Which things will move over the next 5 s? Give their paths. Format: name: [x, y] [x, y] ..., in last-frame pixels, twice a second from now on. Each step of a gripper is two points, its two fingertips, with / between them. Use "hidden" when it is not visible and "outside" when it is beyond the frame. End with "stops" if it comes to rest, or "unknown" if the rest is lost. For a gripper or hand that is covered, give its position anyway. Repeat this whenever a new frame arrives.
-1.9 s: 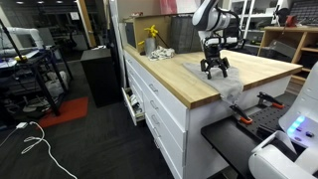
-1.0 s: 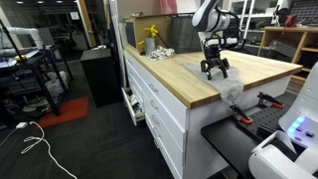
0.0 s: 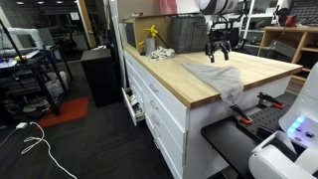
gripper: [226, 60]/[214, 62] [197, 47]/[184, 44] [186, 45]/[173, 41] [186, 49]/[178, 47] [185, 57]/[185, 57] [188, 58]/[188, 58] [186, 60]/[186, 60] [187, 63]/[186, 63] [182, 61]/[182, 61] [180, 57]/[180, 57] [186, 63]/[185, 62]

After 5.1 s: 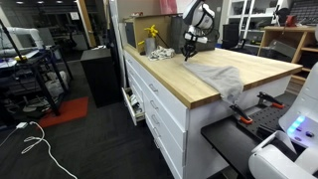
grey cloth: [219, 79] [219, 79] [219, 79] [219, 79] [217, 78] [213, 75] [210, 74] stops
gripper: [186, 62]/[186, 62] [192, 57]/[192, 56] [189, 57]/[189, 57] [190, 62]/[190, 62] [188, 65]/[188, 64] [184, 63]/[184, 63] [186, 61]/[182, 61] [191, 51]/[180, 50] [183, 43]/[171, 40] [176, 46]/[165, 41] [180, 53]/[170, 49]

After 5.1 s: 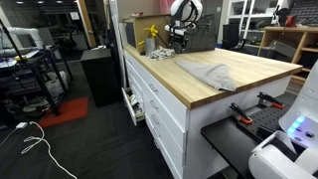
gripper: [181, 53]/[172, 49] [183, 53]/[173, 50] [183, 53]/[173, 50] [186, 56]/[176, 54] [185, 55]/[176, 54] [183, 59]/[175, 58] [185, 60]/[178, 60] [187, 61]/[181, 62] [188, 63]/[186, 63] [190, 60]/[190, 60] [191, 60]/[190, 60]

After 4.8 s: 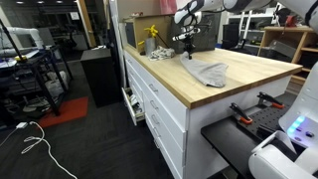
gripper: [191, 59]/[190, 59] [192, 60]/[192, 60] [199, 58]/[198, 58] [204, 51]/[204, 51] [211, 51]/[211, 51] [209, 49]/[208, 49] [206, 53]/[205, 53] [206, 53]/[206, 53] [206, 53]/[206, 53] [211, 56]/[211, 56] [221, 59]/[220, 59]

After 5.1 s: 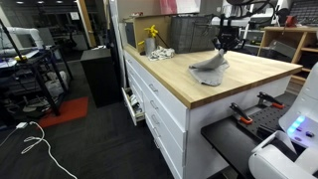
gripper: [221, 58]/[221, 58] [216, 51]/[216, 51] [212, 52]/[209, 51] [220, 50]/[206, 49] [221, 49]/[204, 46] [221, 50]/[204, 48] [221, 50]/[204, 48] [215, 52]/[202, 51] [206, 50]/[202, 50] [199, 55]/[198, 55] [198, 62]/[198, 62]

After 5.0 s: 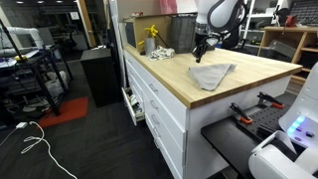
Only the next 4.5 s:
gripper: [198, 62]/[198, 62] [193, 63]/[193, 63] [195, 66]/[195, 66] [191, 69]/[191, 69] [192, 71]/[192, 71] [192, 70]/[192, 71] [185, 69]/[185, 69] [192, 63]/[192, 63] [202, 70]/[202, 70] [195, 71]/[195, 71]

